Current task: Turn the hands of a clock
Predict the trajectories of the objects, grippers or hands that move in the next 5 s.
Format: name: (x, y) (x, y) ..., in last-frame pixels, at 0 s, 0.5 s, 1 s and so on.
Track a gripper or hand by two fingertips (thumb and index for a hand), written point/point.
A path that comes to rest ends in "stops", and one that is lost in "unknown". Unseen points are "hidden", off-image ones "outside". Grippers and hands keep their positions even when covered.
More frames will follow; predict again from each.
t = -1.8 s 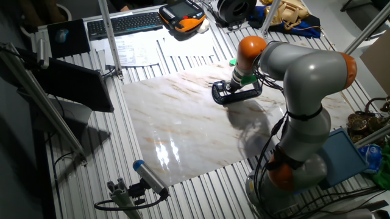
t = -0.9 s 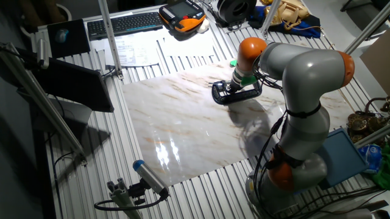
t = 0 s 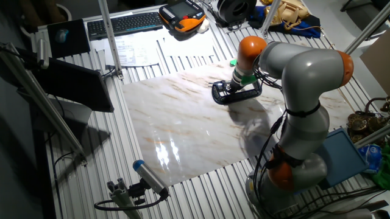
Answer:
gripper: (232, 93)/(232, 93) (232, 93)/(232, 93) (231, 93)/(231, 93) (229, 94)/(229, 94) (227, 95)/(227, 95) (225, 95)/(225, 95) (223, 95)/(223, 95) (222, 95)/(222, 95) (220, 95)/(220, 95) stops

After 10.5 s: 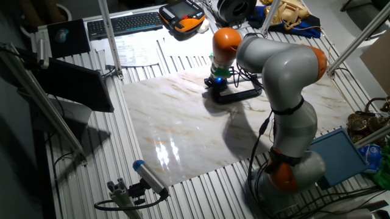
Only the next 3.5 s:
human hand: outside outside outside outside outside (129, 8)/(127, 13) (134, 8)/(132, 15) (147, 8)/(147, 16)
gripper: (213, 89)/(213, 89) (214, 88)/(214, 88) (216, 88)/(216, 88) (222, 88)/(222, 88) (228, 88)/(228, 88) (232, 88)/(232, 88) (235, 88)/(235, 88) (235, 88)/(235, 88)

